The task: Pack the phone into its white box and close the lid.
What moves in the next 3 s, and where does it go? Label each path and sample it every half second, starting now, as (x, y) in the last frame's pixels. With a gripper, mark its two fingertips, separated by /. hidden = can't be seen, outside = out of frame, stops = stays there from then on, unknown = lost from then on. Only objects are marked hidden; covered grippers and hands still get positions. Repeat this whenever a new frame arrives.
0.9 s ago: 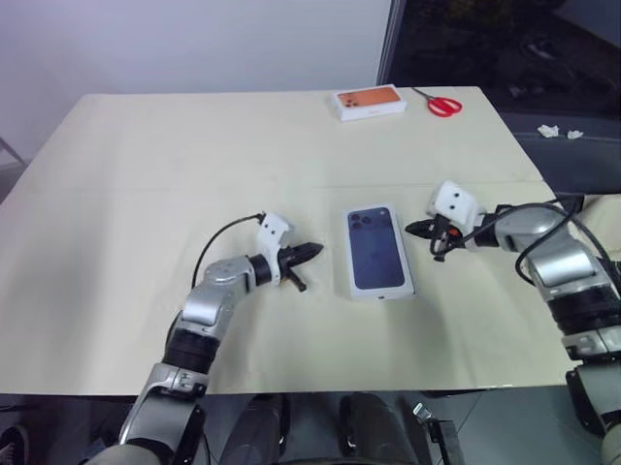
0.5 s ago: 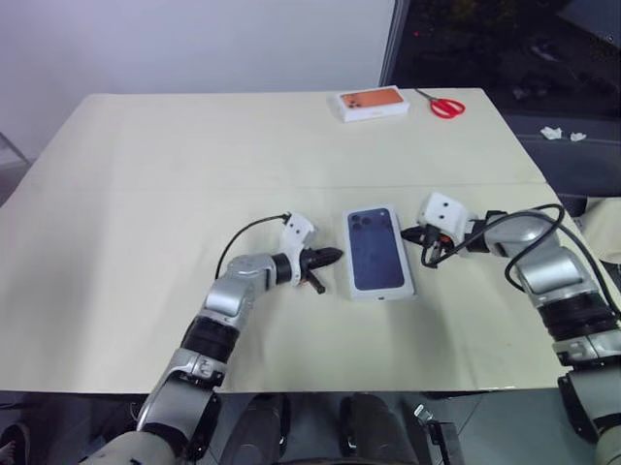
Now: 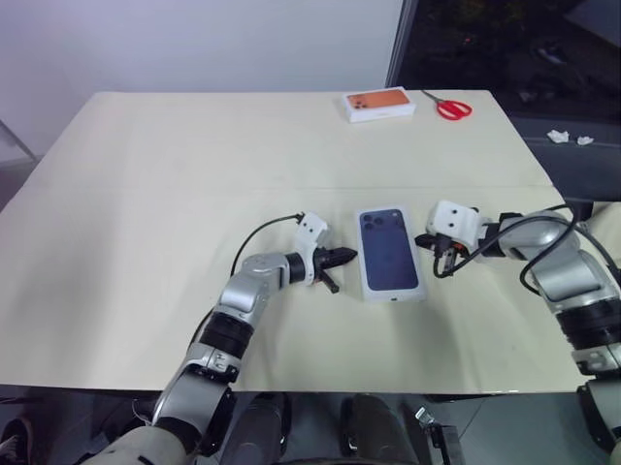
left gripper: (357, 252)/(355, 255) (361, 248)/(359, 251) (353, 245)/(351, 248) (345, 242)/(343, 245) (315, 244)/(313, 247) (280, 242)/(278, 246) (244, 240)/(243, 244)
right gripper: (414, 238)/(415, 242) (419, 239)/(420, 243) (405, 229)/(406, 232) (390, 219)/(392, 222) (388, 235)/(390, 238) (386, 237)/(388, 240) (384, 240)/(386, 243)

